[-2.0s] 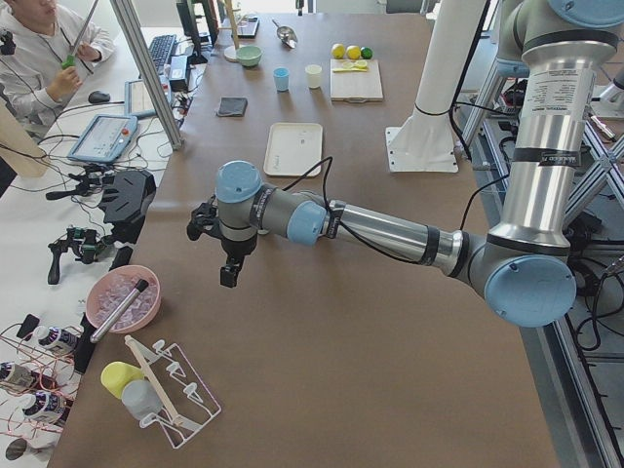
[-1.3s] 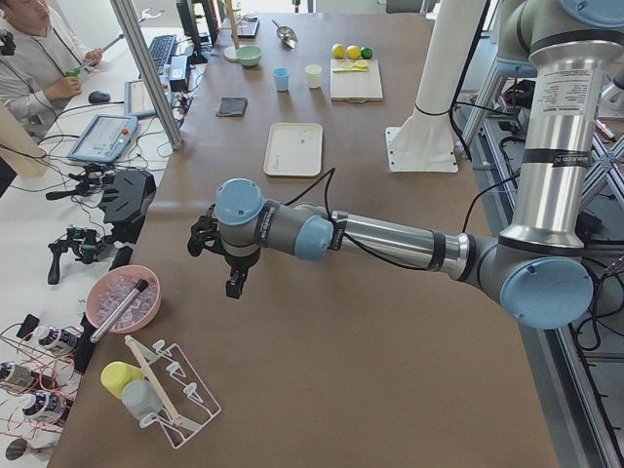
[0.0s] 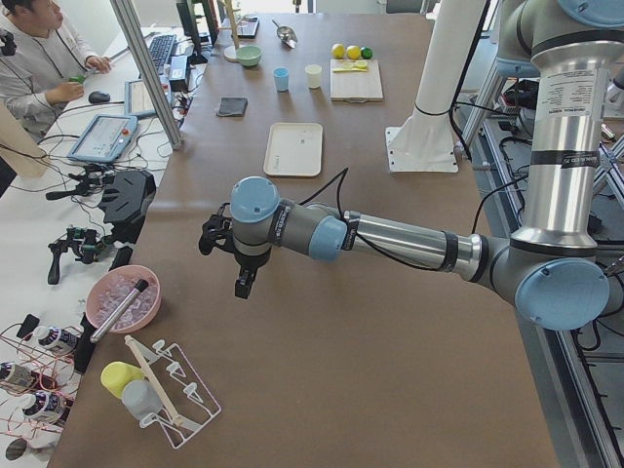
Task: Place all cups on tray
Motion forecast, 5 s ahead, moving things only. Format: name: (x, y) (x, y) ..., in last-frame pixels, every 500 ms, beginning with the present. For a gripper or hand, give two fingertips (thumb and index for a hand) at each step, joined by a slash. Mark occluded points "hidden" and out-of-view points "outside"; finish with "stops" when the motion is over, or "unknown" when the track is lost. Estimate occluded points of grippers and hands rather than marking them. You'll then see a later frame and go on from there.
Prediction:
pink cup: hidden hidden hidden hidden hidden (318, 222) (318, 222) (318, 218) (317, 209) (308, 182) (302, 163)
pale yellow cup: (313, 76) (313, 76) (313, 76) (312, 77) (312, 78) (311, 79) (308, 92) (306, 105) (305, 113) (306, 119) hidden
hand on the left: (79, 83)/(84, 88) (74, 90)/(78, 95) (70, 97)/(73, 101) outside outside outside outside outside outside outside outside
hand on the right: (98, 63)/(105, 71) (98, 64)/(105, 71) (98, 64)/(105, 71) (95, 64)/(101, 70) (89, 63)/(95, 68) (84, 62)/(90, 67) (78, 71)/(83, 75) (72, 73)/(76, 78) (66, 64)/(70, 70) (67, 68)/(70, 73) (69, 72)/(73, 79)
robot's left gripper: (246, 292)/(258, 260) (254, 295)/(264, 263) (262, 268)/(267, 238) (269, 257)/(273, 230) (270, 254)/(273, 227) (279, 247)/(281, 223) (301, 235)/(304, 216) (310, 233)/(313, 219) (313, 222)/(314, 222) (305, 186)/(305, 186) (298, 161)/(298, 161)
robot's right gripper: (297, 13)/(295, 5) (300, 20)/(297, 14) (303, 40)/(300, 35) (311, 61)/(307, 55) (315, 73)/(311, 68) (310, 76)/(309, 76) (305, 87)/(305, 87) (305, 103)/(305, 103) (305, 109)/(305, 109) (306, 115)/(306, 114) (307, 117)/(306, 111)

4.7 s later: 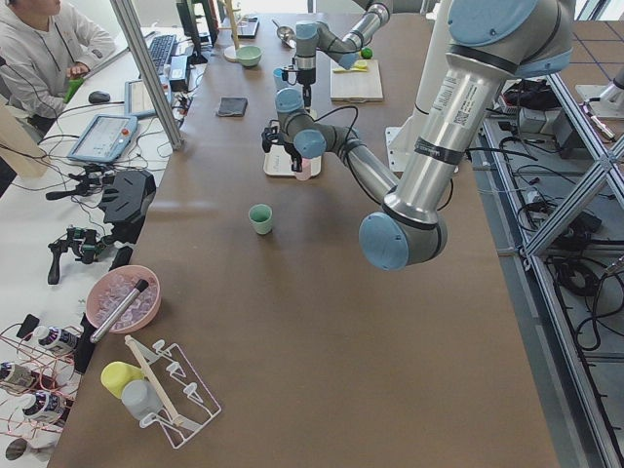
pink cup: (302, 168) (302, 159) (302, 153) (302, 155) (302, 156) (302, 156) (302, 156) (302, 156) hidden hidden hidden
green cup: (260, 219) (260, 219) (260, 219) (260, 219) (260, 219) (260, 219) (260, 219) (261, 218) (263, 204) (265, 191) (268, 178)
blue cup: (281, 79) (281, 79) (281, 79) (281, 79) (281, 79) (283, 93) (286, 108) (288, 120) (288, 122) stops
robot's left gripper: (300, 172)/(300, 172) (297, 157)/(297, 156) (300, 157)/(300, 156) (299, 163)/(300, 146) (295, 163)/(296, 145) (273, 177)/(278, 159) (252, 213)/(262, 195) (250, 233)/(258, 215) (257, 233)/(263, 217) (263, 217)/(264, 214) (265, 181)/(265, 180)
robot's right gripper: (307, 116)/(307, 115) (301, 108)/(301, 101) (285, 81)/(285, 73) (280, 74)/(280, 66) (282, 75)/(282, 71) (279, 76)/(279, 75) (278, 94)/(278, 94) (289, 117)/(289, 116) (290, 121)/(290, 117) (283, 100)/(285, 92) (276, 79)/(279, 72)

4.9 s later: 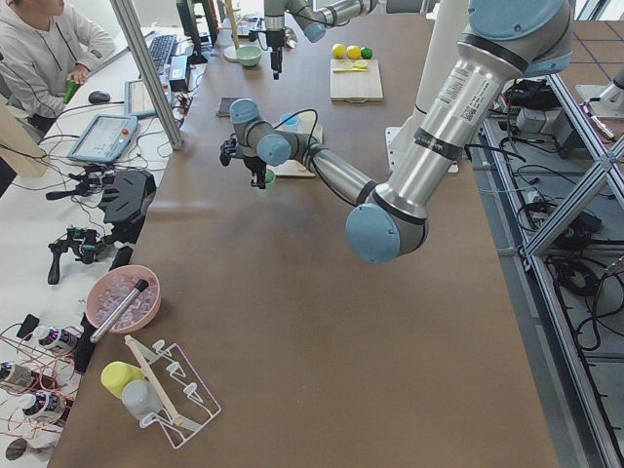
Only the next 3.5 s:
green cup: (266, 181) (272, 169) (277, 157) stops
robot's left gripper: (264, 193)/(264, 192) (273, 161)/(273, 161) (279, 159)/(279, 159) (272, 161)/(273, 149) (263, 173)/(268, 154) (243, 206)/(254, 185) (240, 244)/(256, 220) (246, 262)/(264, 238)
robot's right gripper: (278, 85)/(280, 78) (279, 70)/(281, 64) (284, 66)/(285, 58) (285, 64)/(285, 57) (286, 58)/(285, 50) (290, 46)/(289, 38) (296, 36)/(293, 28) (298, 30)/(296, 21)

